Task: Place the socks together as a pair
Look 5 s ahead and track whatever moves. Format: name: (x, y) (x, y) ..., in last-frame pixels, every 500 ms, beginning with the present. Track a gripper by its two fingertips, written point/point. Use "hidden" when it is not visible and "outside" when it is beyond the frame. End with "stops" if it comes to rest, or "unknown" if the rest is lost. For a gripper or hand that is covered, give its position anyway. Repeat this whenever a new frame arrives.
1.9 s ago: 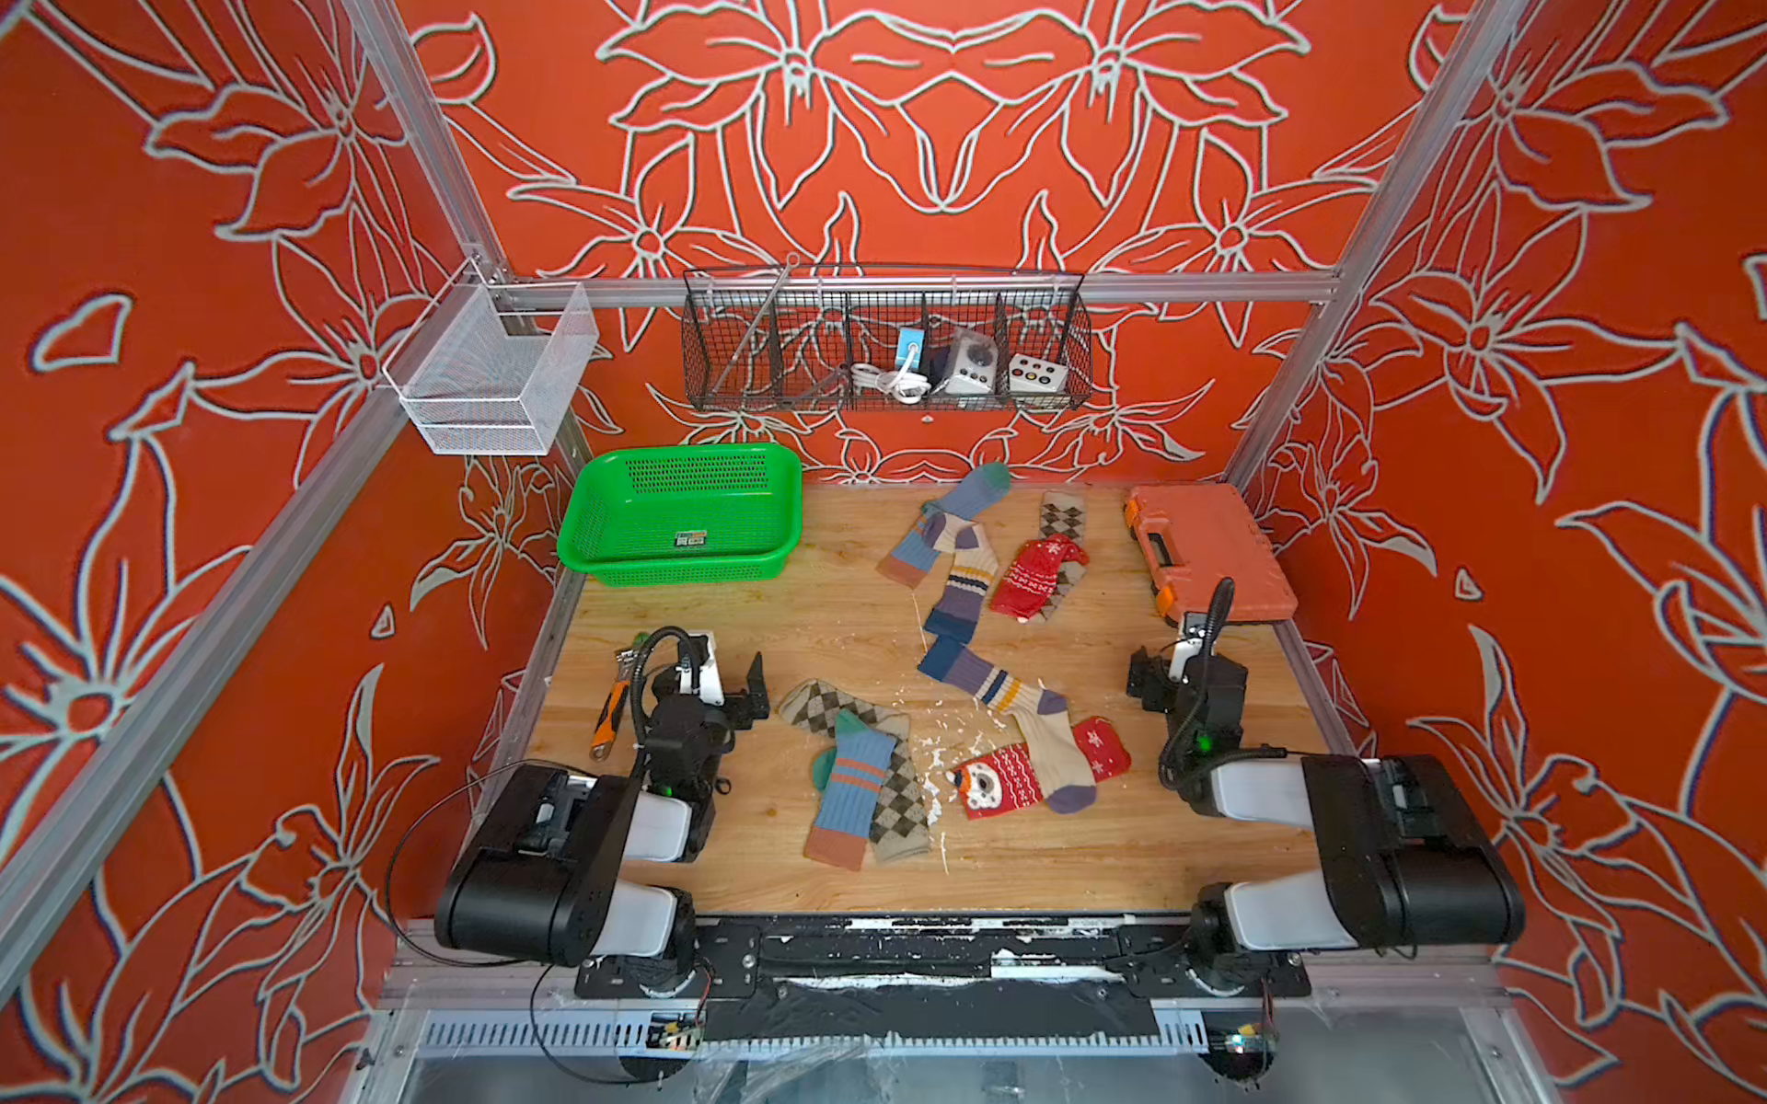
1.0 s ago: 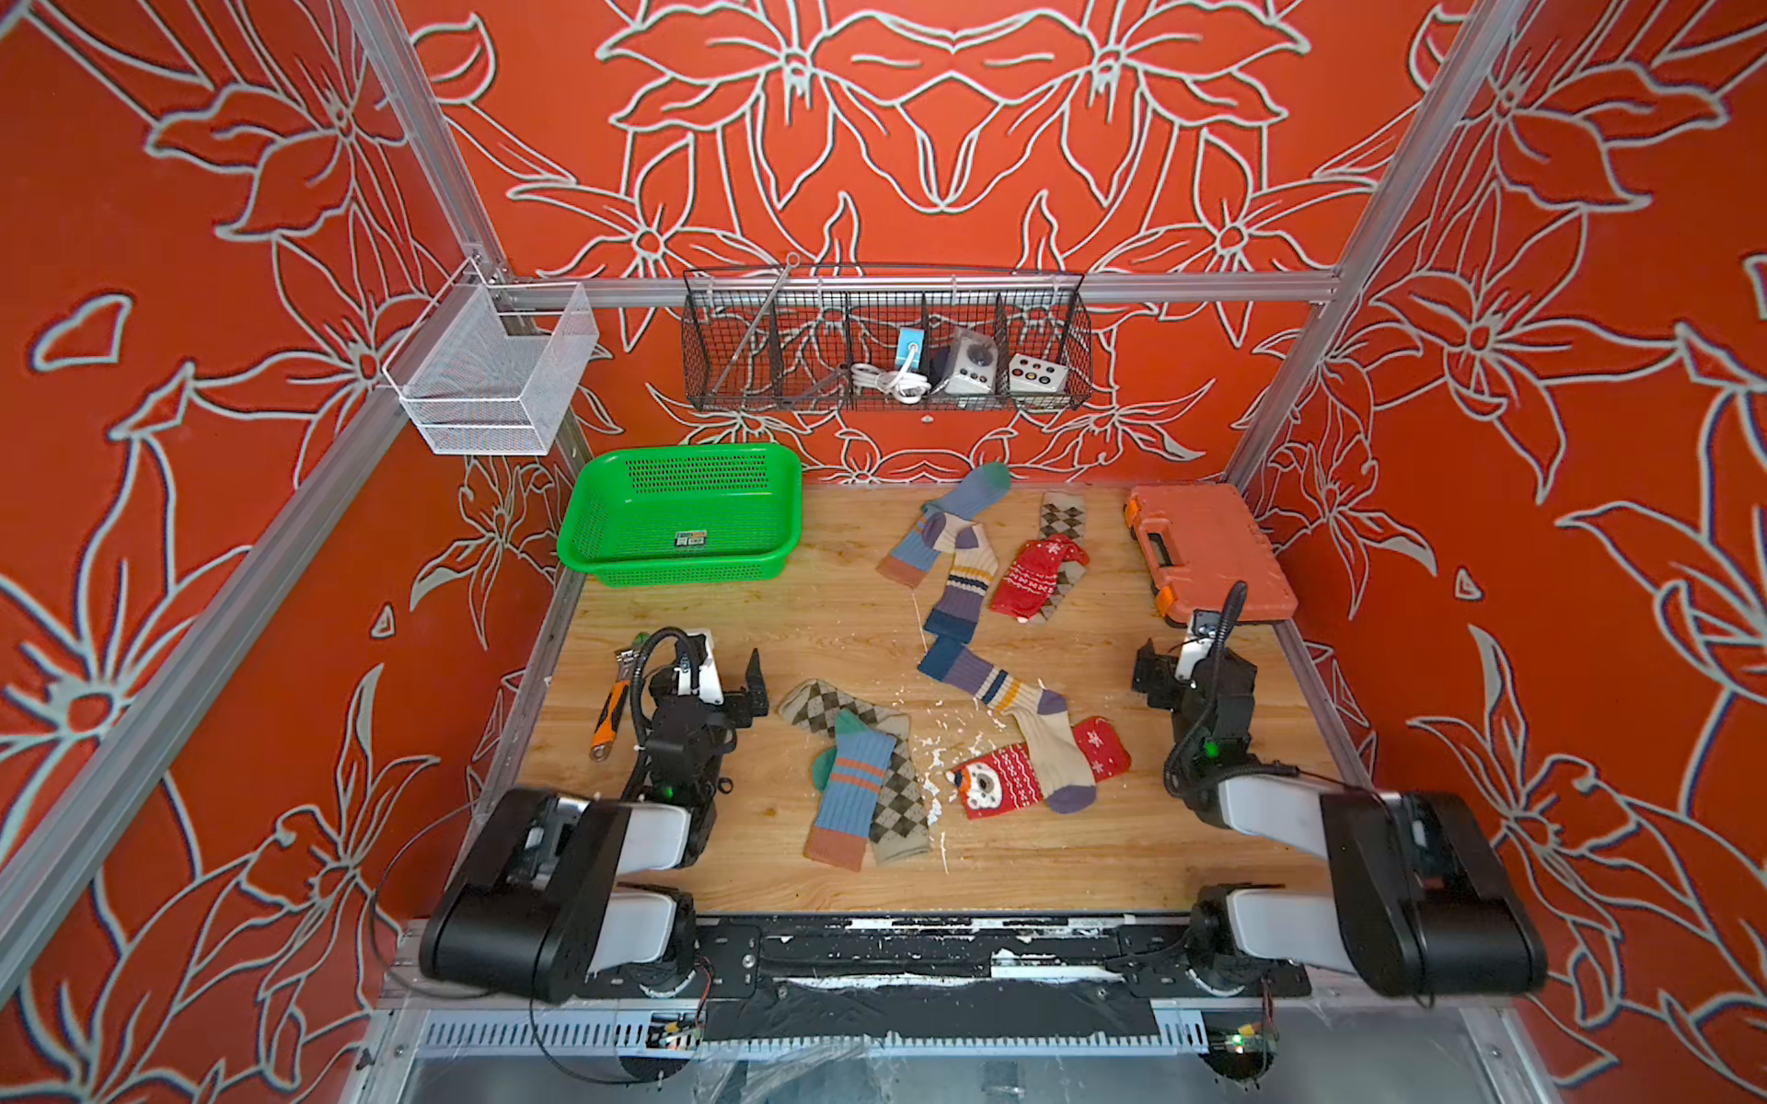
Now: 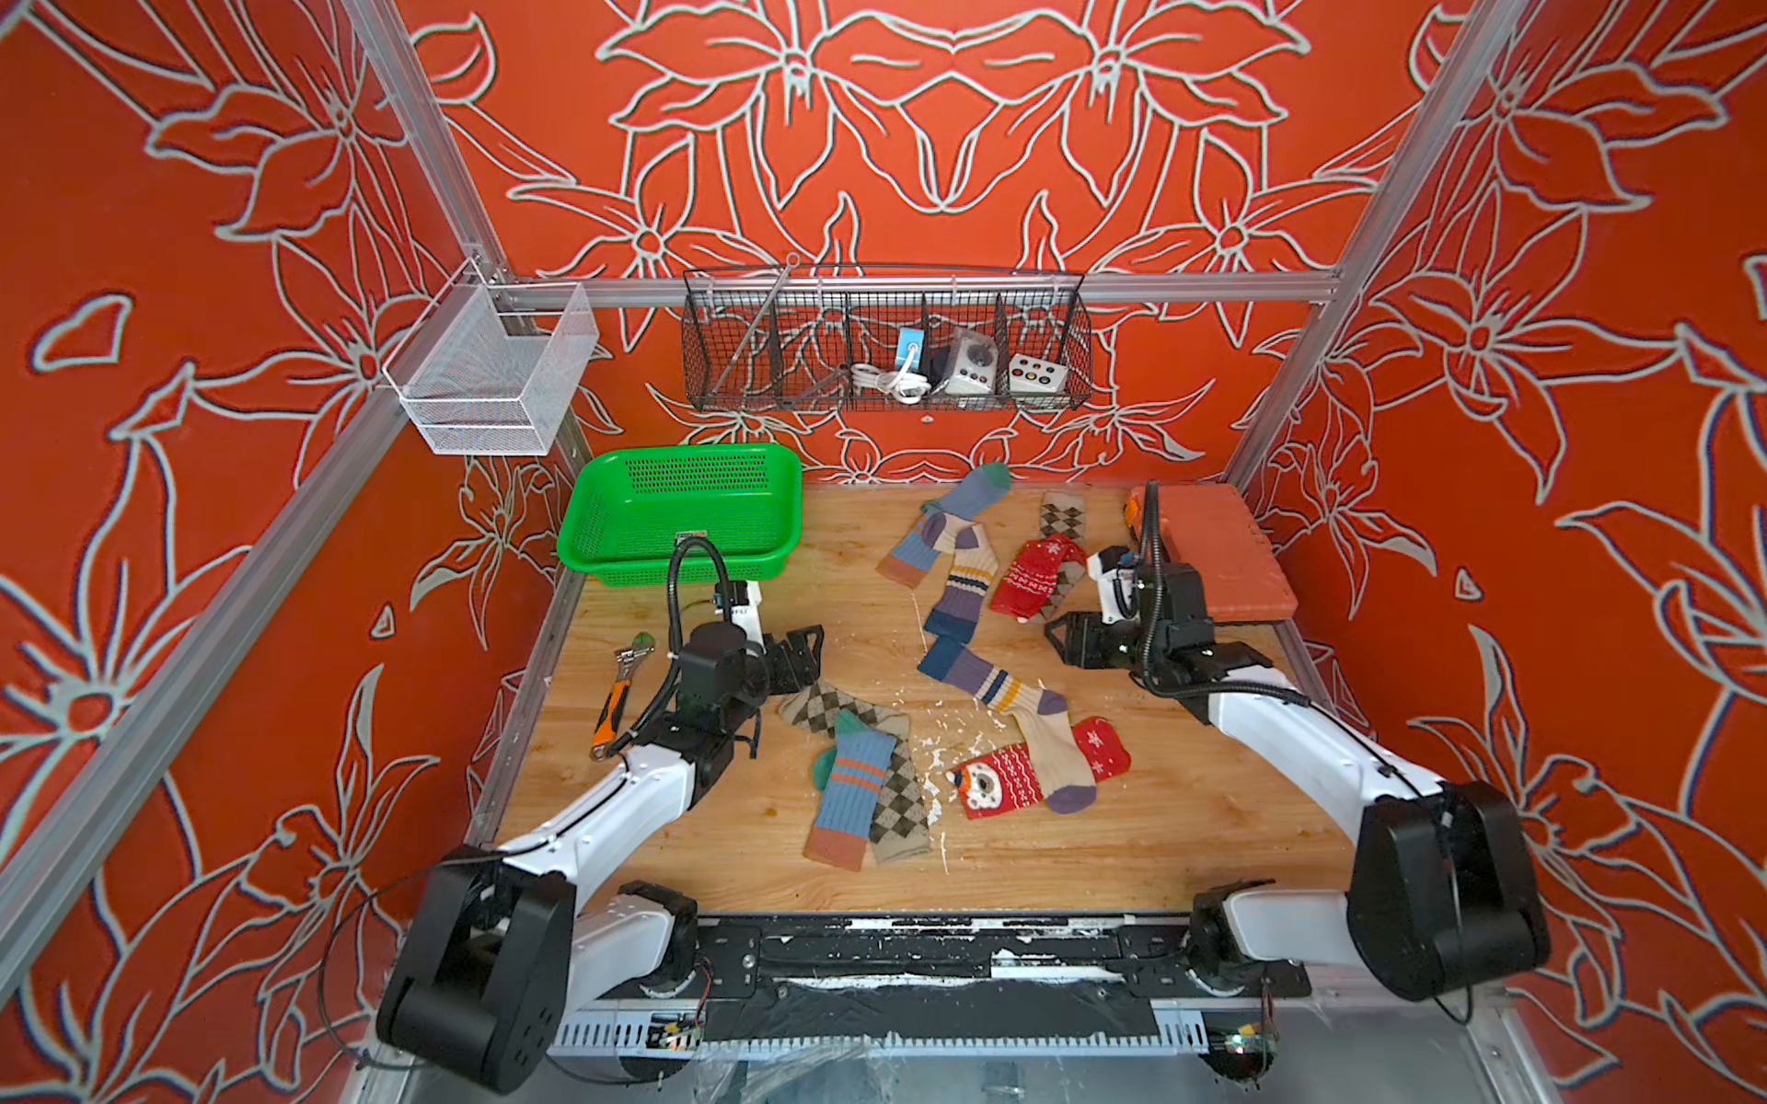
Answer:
green plastic basket: (682, 513) (682, 513) (682, 513) (743, 519) (802, 530) (819, 535) stops
beige and purple striped sock: (1019, 715) (1019, 715) (1019, 715) (1019, 715) (1019, 715) (1019, 715) (1019, 715) (1019, 715) (1019, 715) (1017, 708) (1006, 674)
left gripper: (803, 638)/(823, 629) (814, 489)/(834, 486) (820, 513)/(839, 508) (897, 535)/(917, 530) (959, 552)/(976, 537) (954, 597)/(964, 569) (914, 715)/(925, 685) (884, 734)/(895, 708) (865, 720)/(878, 692) (906, 737)/(919, 705) (919, 752)/(929, 727)
right gripper: (1046, 632)/(1071, 615) (1035, 638)/(1060, 621) (1030, 643)/(1055, 624) (1030, 643)/(1055, 624) (1037, 643)/(1059, 624) (1029, 641)/(1049, 619) (994, 671)/(996, 645) (977, 672)/(972, 647) (969, 663)/(963, 646) (972, 647)/(968, 636) (987, 611)/(988, 597)

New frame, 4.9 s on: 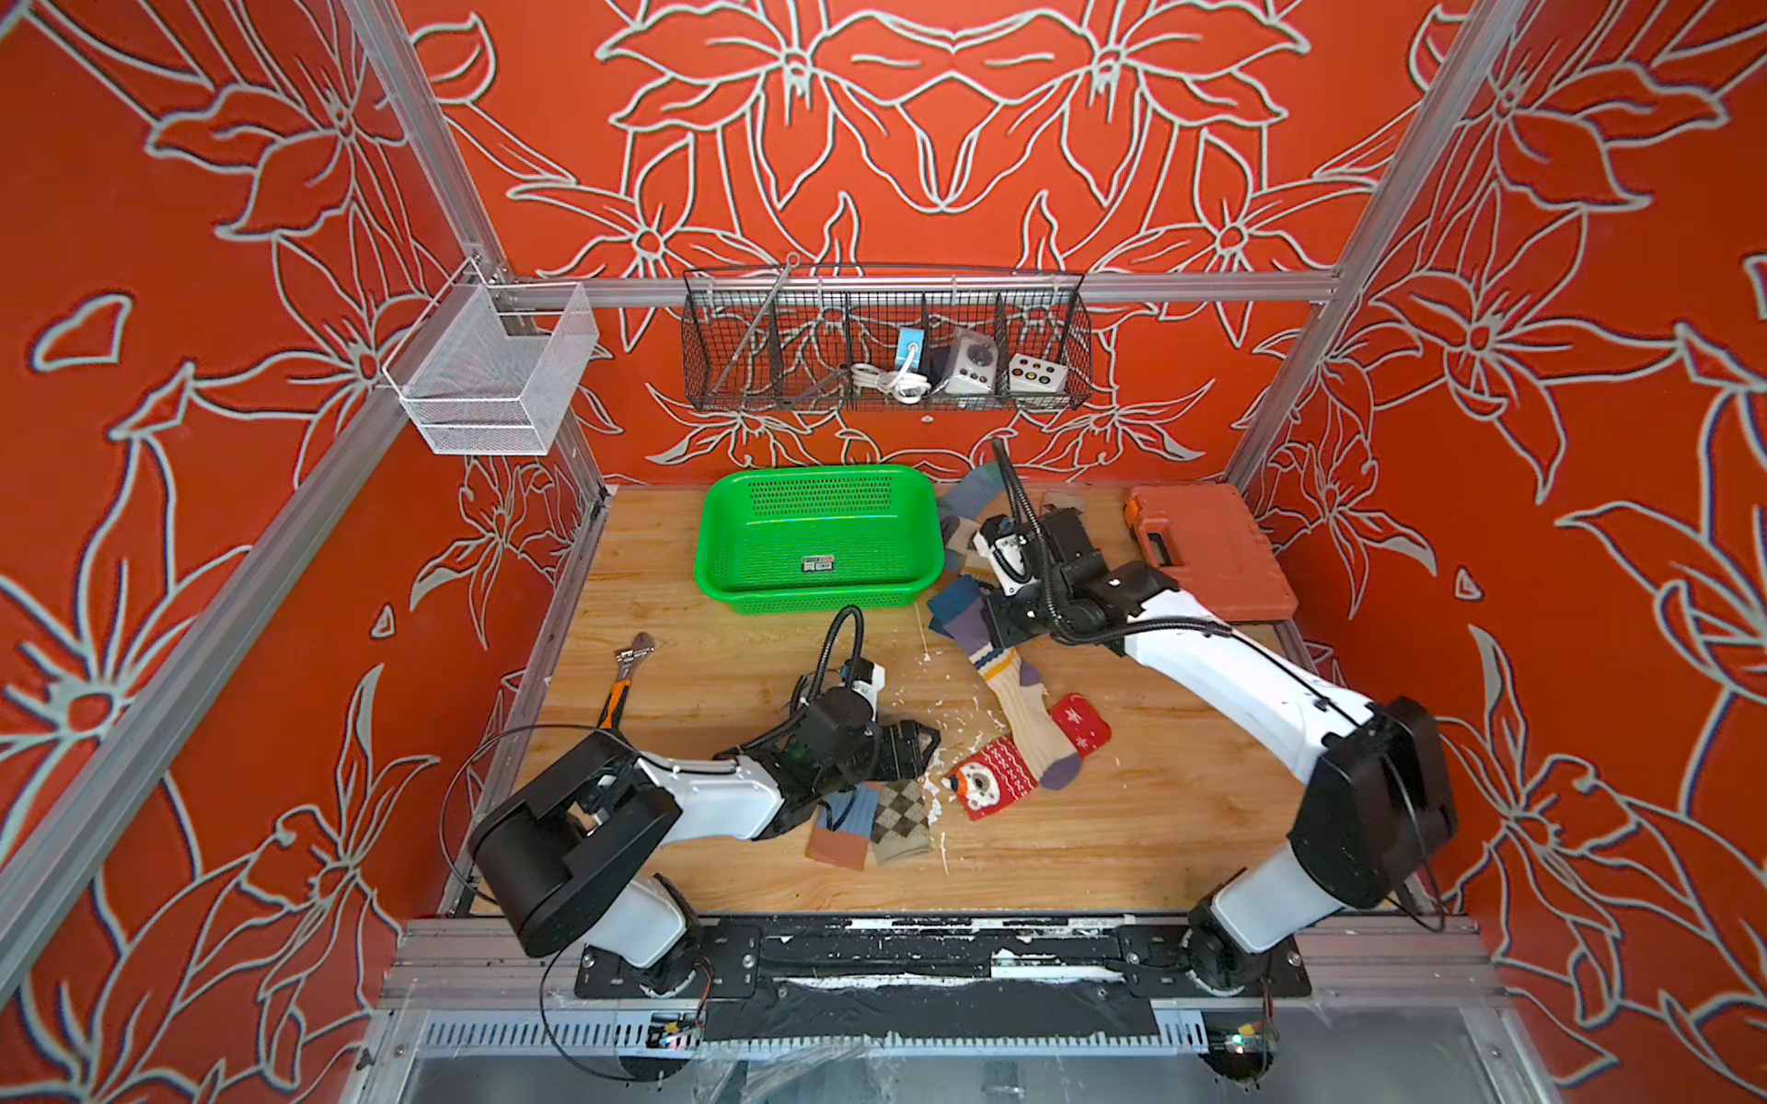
beige and purple striped sock: (1011, 682) (988, 643) (993, 648) (1008, 656) (1044, 671) (1045, 672) (1045, 682) (1026, 692) (996, 696) (972, 698) (980, 695)
left gripper: (931, 759)/(941, 734) (875, 723)/(881, 698) (886, 732)/(896, 703) (910, 740)/(923, 709) (981, 742)/(991, 719) (1016, 740)/(1024, 723) (998, 742)/(1006, 727) (961, 745)/(970, 729) (921, 731)/(929, 715) (883, 729)/(894, 709) (837, 719)/(844, 700)
right gripper: (986, 610)/(986, 596) (994, 613)/(997, 602) (1008, 619)/(1011, 608) (1034, 626)/(1037, 614) (1079, 632)/(1085, 618) (1081, 632)/(1086, 618) (1081, 638)/(1086, 625) (1077, 653)/(1082, 639) (1072, 671)/(1078, 650) (1066, 687)/(1074, 662) (1084, 686)/(1091, 667)

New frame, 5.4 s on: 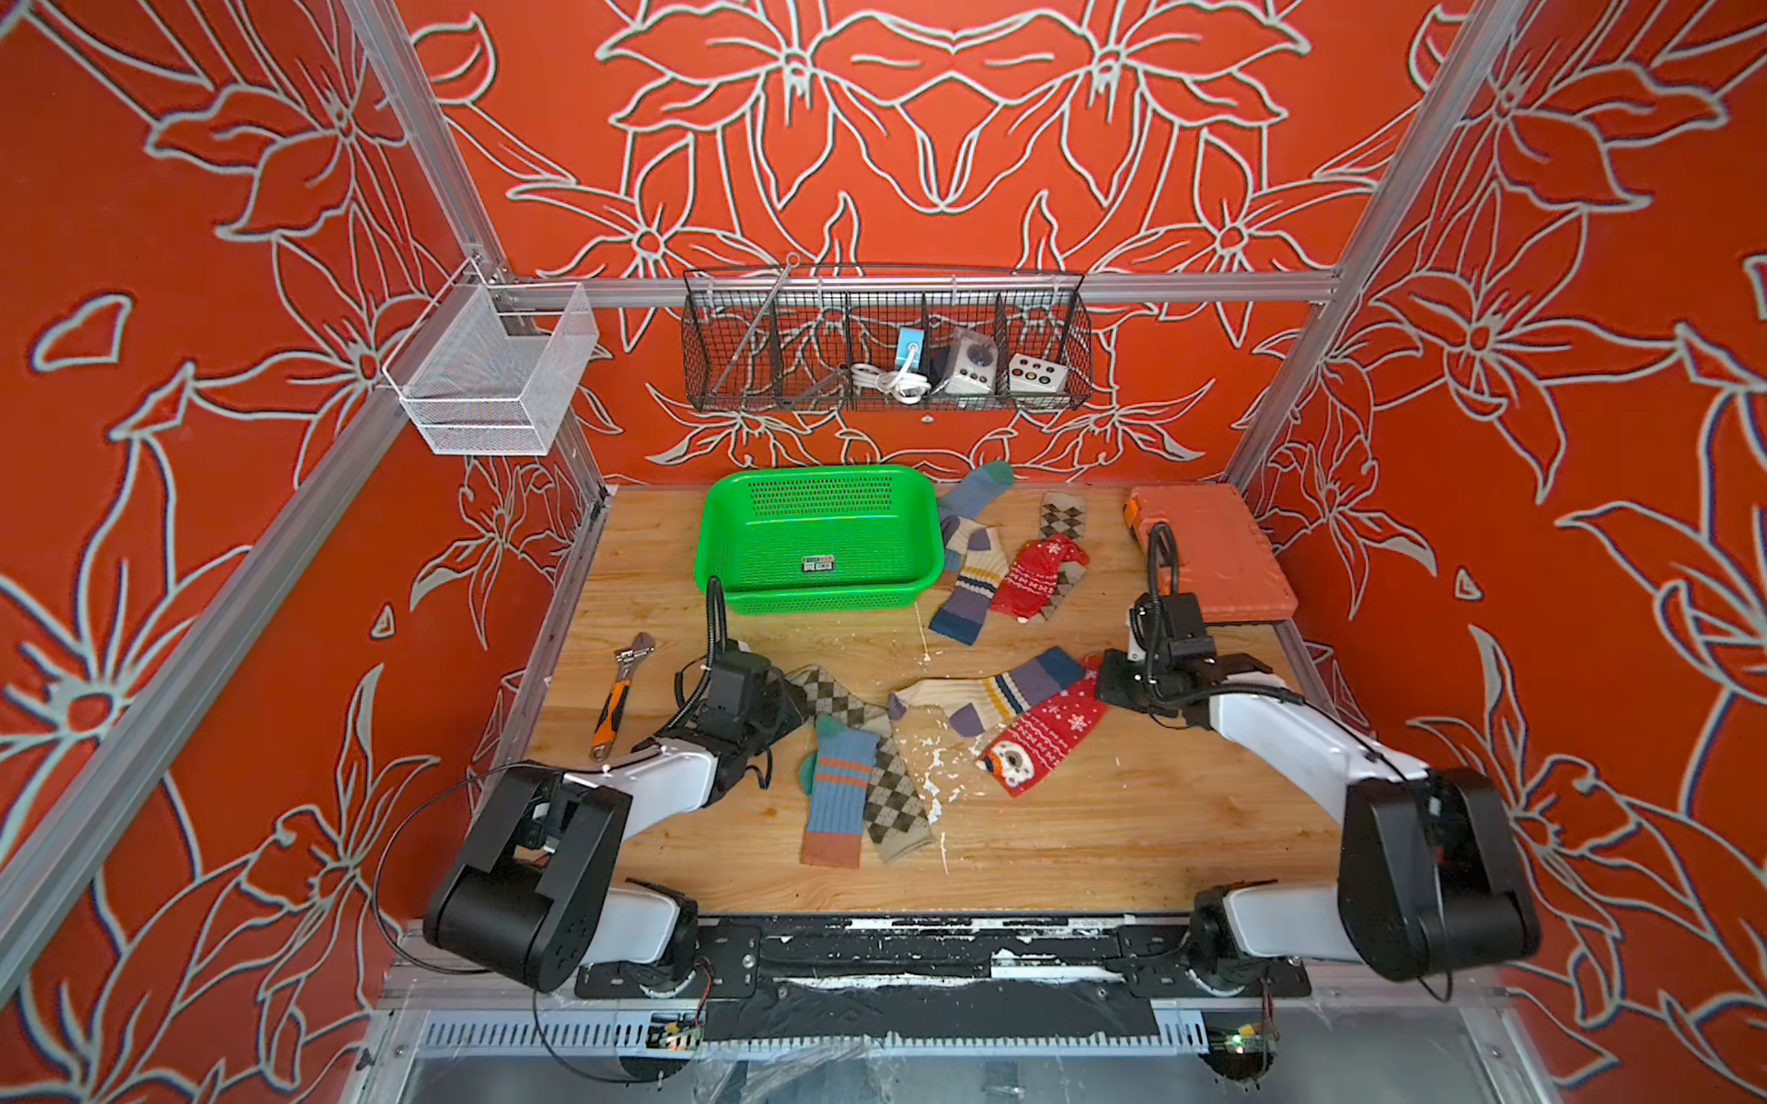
red Christmas sock: (1046, 731) (1122, 718) (1144, 726) stops
brown argyle sock: (867, 756) (867, 756) (867, 756) (842, 746) (792, 726) (769, 719) stops
blue sock with orange cuff: (836, 792) (836, 792) (836, 792) (825, 787) (794, 767) (779, 756) stops
left gripper: (801, 712)/(803, 693) (795, 693)/(798, 675) (795, 683)/(798, 668) (759, 683)/(760, 669) (703, 680)/(701, 663) (778, 696)/(787, 668) (863, 713)/(875, 683) (897, 723)/(903, 698) (910, 718)/(915, 698) (918, 703)/(924, 689) (900, 684)/(906, 671)
right gripper: (1099, 684)/(1104, 671) (1165, 684)/(1172, 670) (1175, 688)/(1190, 667) (1166, 683)/(1187, 658) (1139, 675)/(1165, 654) (1097, 669)/(1125, 648) (1079, 664)/(1107, 642) (1079, 657)/(1107, 635) (1076, 662)/(1094, 641) (1069, 669)/(1075, 651) (1065, 672)/(1070, 658)

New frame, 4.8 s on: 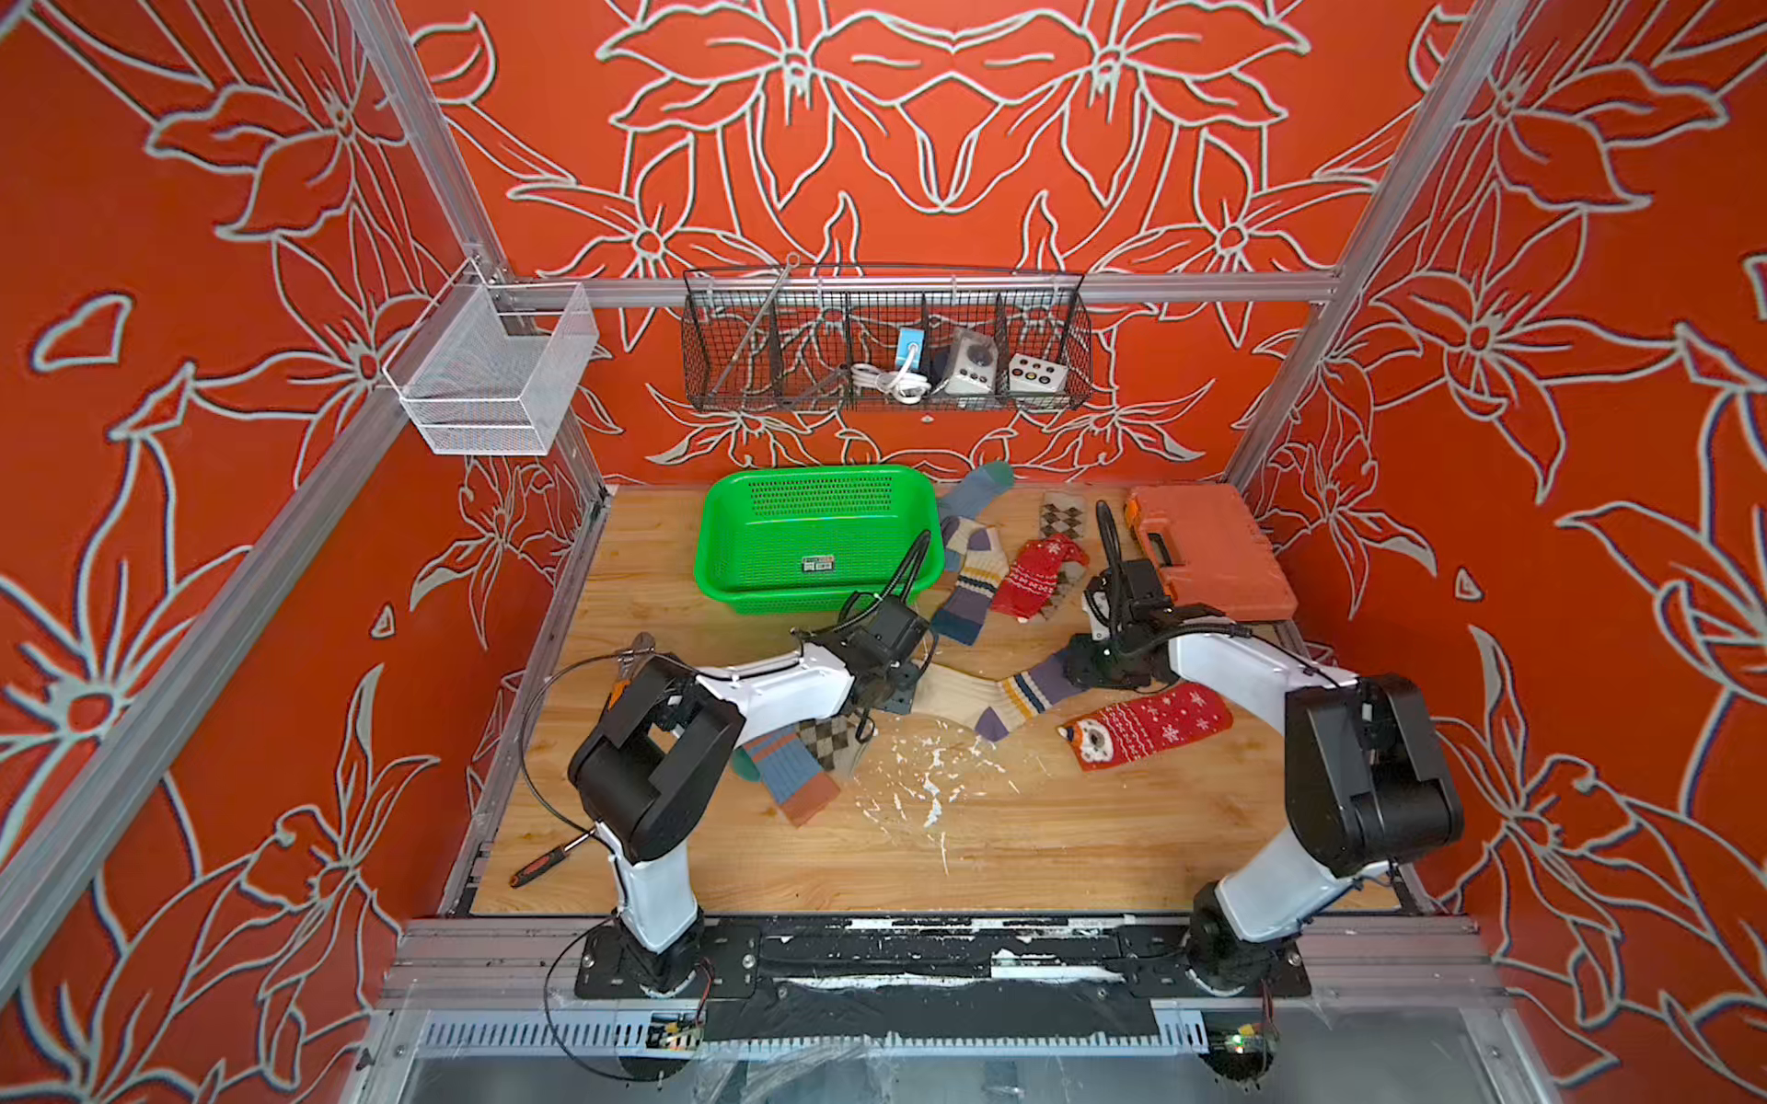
beige and purple striped sock: (969, 577) (969, 577) (969, 577) (969, 577) (969, 577) (969, 577) (969, 577) (971, 580) (976, 587) (970, 654) (933, 720)
left gripper: (906, 684)/(911, 671) (889, 684)/(894, 671) (907, 688)/(918, 663) (889, 693)/(894, 665) (870, 696)/(873, 668) (855, 695)/(864, 667) (852, 691)/(862, 664) (847, 688)/(860, 662) (838, 683)/(857, 660) (830, 682)/(851, 667) (814, 679)/(842, 665)
right gripper: (1066, 671)/(1071, 657) (1063, 673)/(1069, 660) (1045, 661)/(1059, 636) (1022, 635)/(1038, 613) (988, 627)/(991, 602) (970, 627)/(967, 606) (965, 627)/(960, 611) (975, 615)/(972, 602) (993, 590)/(995, 579) (994, 644)/(997, 633) (955, 651)/(958, 640)

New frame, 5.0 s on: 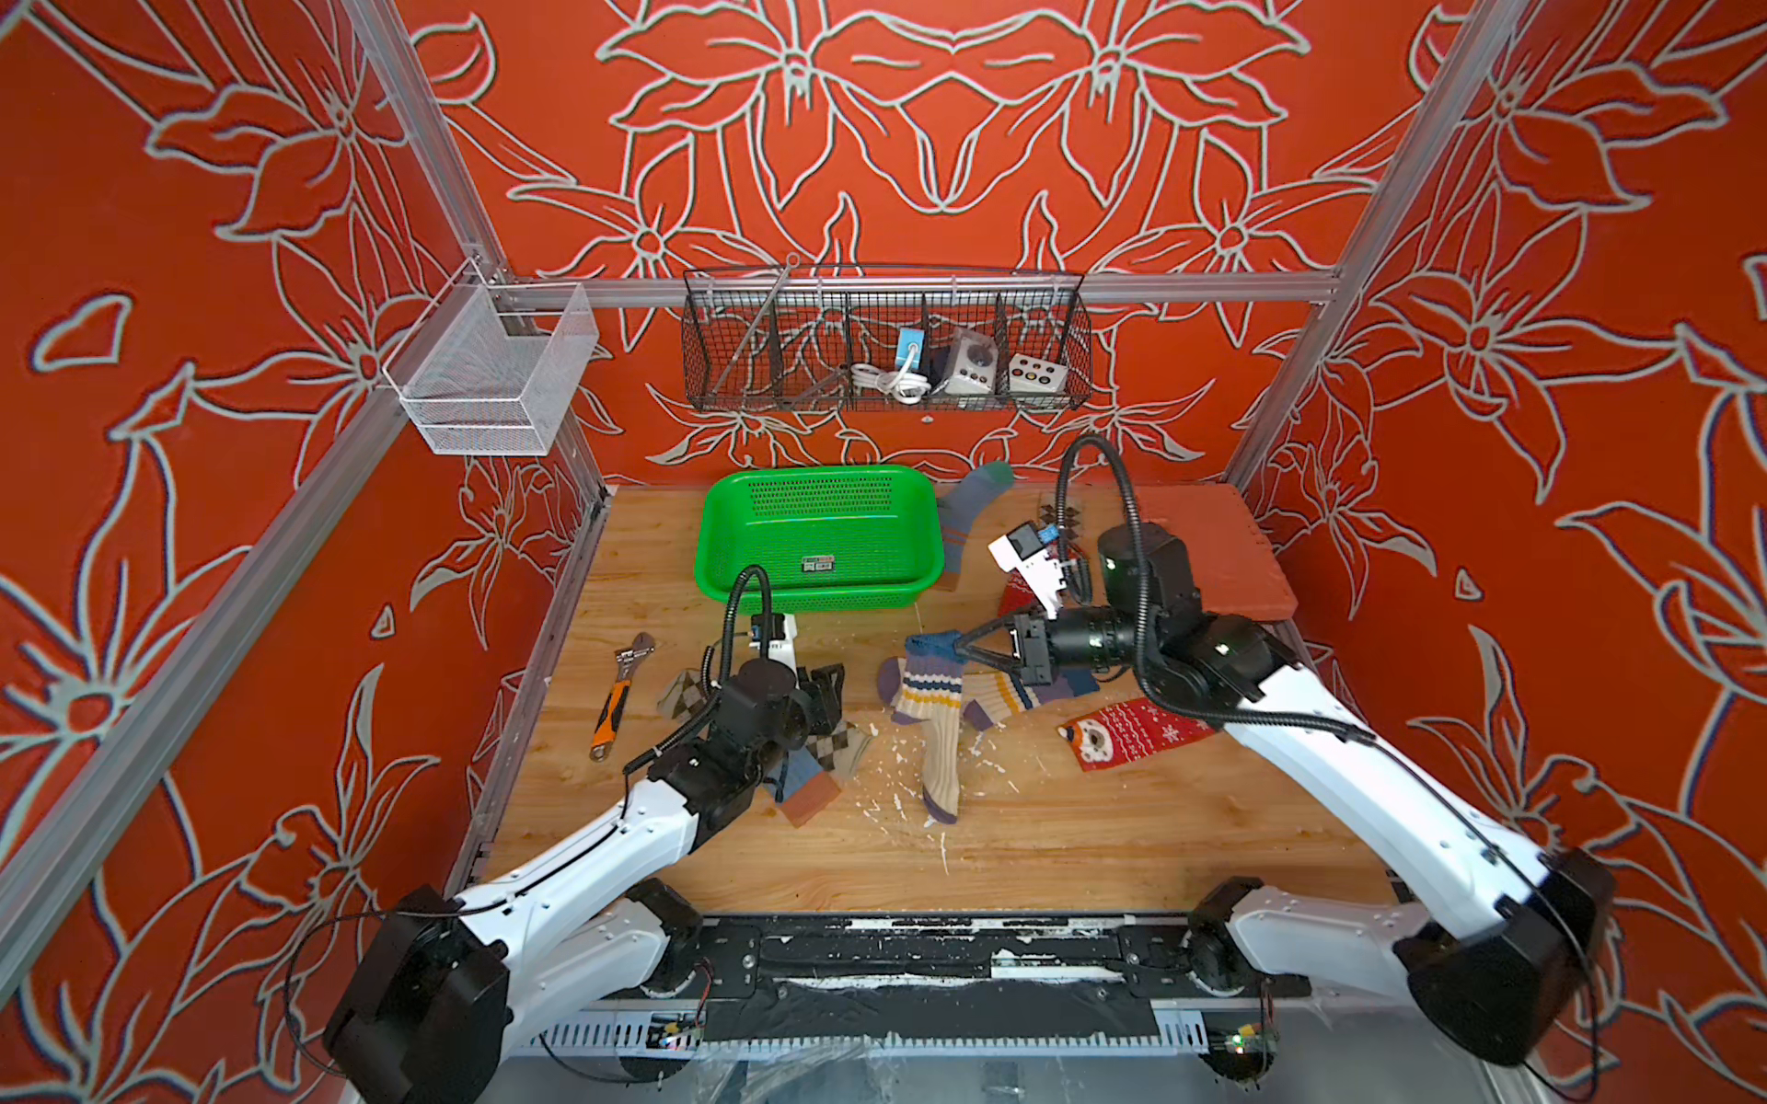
beige and purple striped sock: (933, 720) (870, 625) (894, 647) (932, 687) (970, 726) stops
red Christmas sock: (1146, 726) (1146, 726) (1146, 726) (1146, 726) (1146, 726) (1153, 726) (1185, 718) stops
brown argyle sock: (768, 720) (768, 720) (768, 720) (768, 720) (768, 720) (757, 718) (733, 712) stops
blue sock with orange cuff: (779, 756) (779, 756) (779, 756) (779, 756) (779, 756) (771, 756) (747, 751) stops
left gripper: (814, 679)/(842, 665) (744, 664)/(781, 648) (762, 678)/(793, 660) (795, 695)/(816, 677) (827, 712)/(839, 693) (795, 720)/(804, 698) (769, 710)/(778, 691) (821, 714)/(836, 686) (867, 737)/(872, 715) stops
right gripper: (955, 651)/(958, 640) (899, 639)/(900, 628) (946, 660)/(948, 644) (1009, 686)/(1014, 664) (1071, 711)/(1079, 685) (1092, 702)/(1113, 680) (1140, 683)/(1167, 666) (1095, 680)/(1122, 660) (1082, 729)/(1092, 705) (1074, 736)/(1076, 719) (1078, 727)/(1080, 713)

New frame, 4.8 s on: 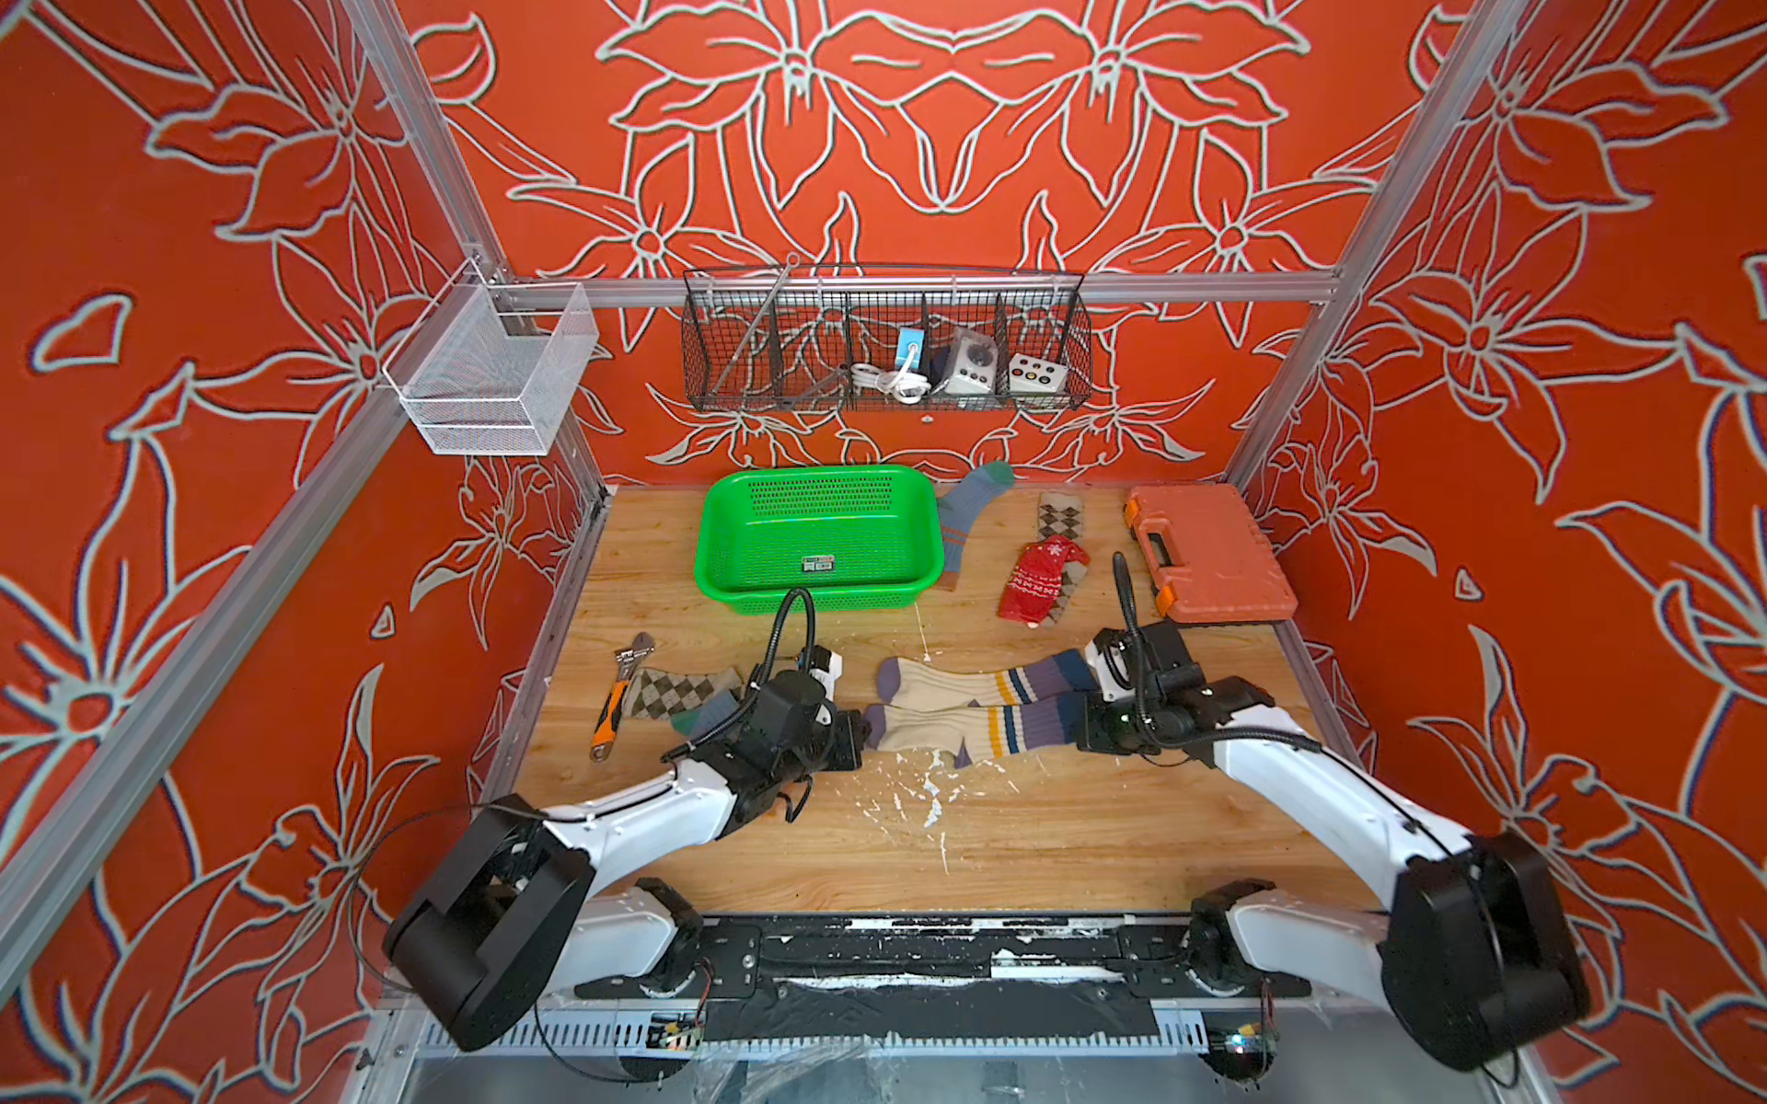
left gripper: (864, 737)/(867, 723) (873, 742)/(875, 729) (878, 736)/(880, 722) (881, 731)/(883, 718) (871, 740)/(874, 726) (862, 749)/(865, 735) (870, 744)/(873, 728) (891, 706)/(896, 682) (886, 701)/(891, 682) (881, 696)/(886, 682) (857, 697)/(861, 682)
right gripper: (1071, 726)/(1074, 712) (1085, 729)/(1088, 715) (1082, 732)/(1084, 718) (1079, 734)/(1082, 720) (1075, 738)/(1078, 724) (1072, 744)/(1075, 730) (1075, 745)/(1078, 729) (1077, 716)/(1083, 694) (1077, 696)/(1087, 673) (1077, 676)/(1091, 651) (1055, 668)/(1069, 645)

